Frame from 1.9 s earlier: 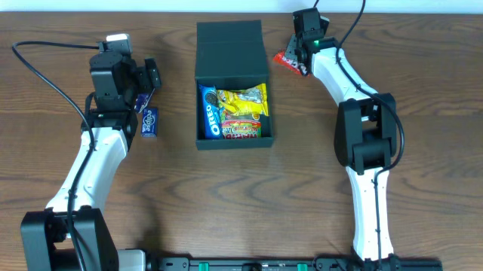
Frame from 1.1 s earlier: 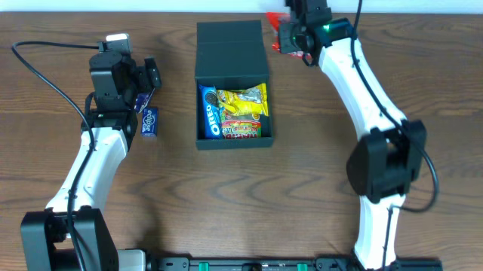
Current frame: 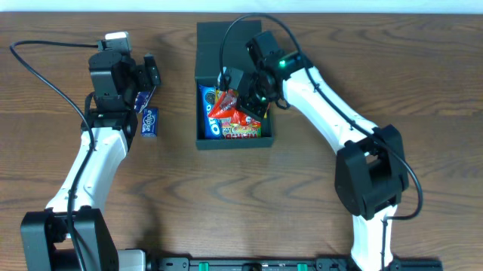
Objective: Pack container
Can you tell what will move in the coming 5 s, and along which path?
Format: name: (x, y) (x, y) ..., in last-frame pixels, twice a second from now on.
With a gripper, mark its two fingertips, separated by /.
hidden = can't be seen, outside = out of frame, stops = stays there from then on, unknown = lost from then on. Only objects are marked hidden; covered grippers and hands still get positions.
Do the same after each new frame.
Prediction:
red candy bag: (235, 110) (239, 123) (242, 122) (244, 120) stops
left gripper: (103, 56)/(149, 55) (103, 56)/(149, 55) (103, 56)/(149, 55) (103, 56)/(149, 55) (103, 56)/(149, 55) (107, 62)/(152, 61) (117, 76)/(158, 76) (130, 86)/(162, 88) (141, 91)/(159, 94) (141, 85)/(152, 87) (147, 79)/(157, 81)
right gripper: (237, 105)/(241, 111) (240, 116)/(245, 122) (241, 110)/(250, 120) (240, 107)/(251, 119) (238, 116)/(246, 125) (241, 100)/(254, 112) (249, 77)/(267, 93) (250, 77)/(268, 94) (251, 77)/(269, 95) (260, 70)/(277, 90) (274, 60)/(289, 83)

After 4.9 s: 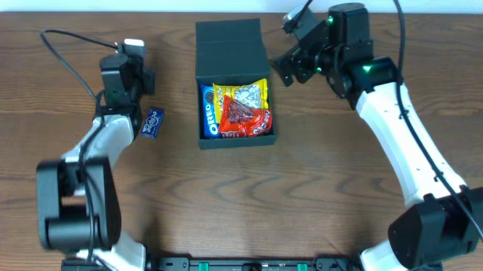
left gripper: (137, 75)/(147, 77) (188, 96)/(198, 98) (211, 107)/(221, 110) (205, 107)/(222, 111) (157, 94)/(191, 100) (133, 104)/(164, 107) (149, 111)/(177, 116) (168, 96)/(191, 101) (186, 81)/(204, 86) (230, 85)/(246, 90) (248, 88)/(265, 93)
right gripper: (272, 62)/(288, 84) (281, 53)/(297, 78) (285, 50)/(301, 76) (285, 50)/(301, 77) (284, 51)/(301, 78) (284, 52)/(300, 79) (284, 52)/(301, 79) (285, 52)/(302, 78) (287, 51)/(302, 78) (293, 48)/(304, 75) (294, 47)/(305, 74)

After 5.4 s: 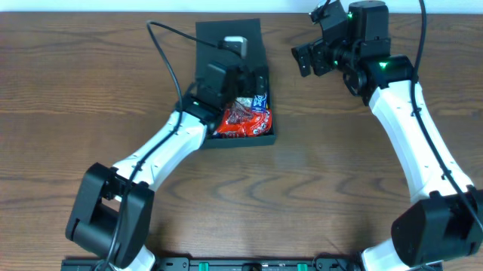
dark green box with hinged lid: (234, 84) (234, 84) (234, 84) (234, 84) (235, 84) (237, 82) (236, 74) (236, 82) (236, 100) (236, 111) (236, 111)
left gripper: (236, 75)/(263, 81) (174, 56)/(187, 61) (172, 66)/(180, 69) (183, 55)/(186, 57) (192, 59)/(195, 62) (195, 52)/(198, 54) (192, 39)/(195, 42) (186, 35)/(189, 38) (185, 50)/(188, 53) (181, 67)/(184, 71) (174, 89)/(177, 93)
right gripper: (292, 49)/(303, 76) (297, 48)/(303, 73) (283, 61)/(285, 74) (272, 71)/(275, 76) (269, 62)/(272, 69) (273, 54)/(275, 62) (277, 42)/(277, 50) (278, 55)/(279, 63) (273, 59)/(275, 63) (271, 65)/(275, 68) (275, 76)/(278, 79)

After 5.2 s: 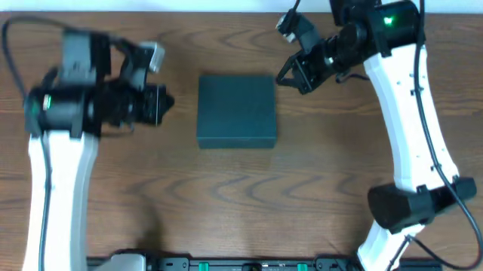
left gripper: (171, 98)/(174, 102) (171, 168)/(174, 171) (177, 189)/(180, 192) (195, 199)/(198, 202) (186, 190)/(194, 193) (145, 179)/(172, 179) (112, 171)/(155, 168) stops
right gripper: (276, 80)/(280, 84) (304, 148)/(309, 153) (317, 228)/(326, 227) (304, 239)/(334, 221) (304, 238)/(335, 221) (304, 238)/(335, 221) (304, 238)/(335, 221) (304, 238)/(335, 221) (304, 236)/(335, 220) (305, 228)/(337, 213) (303, 214)/(337, 192)

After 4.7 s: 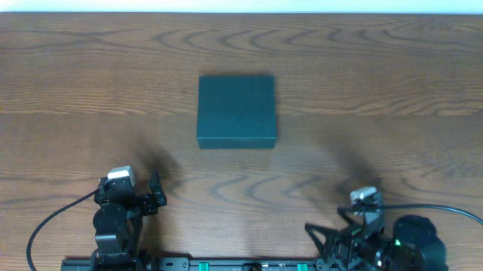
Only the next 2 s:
right gripper: (306, 225)/(338, 210) (301, 207)/(337, 180) (295, 210)/(326, 190) stops

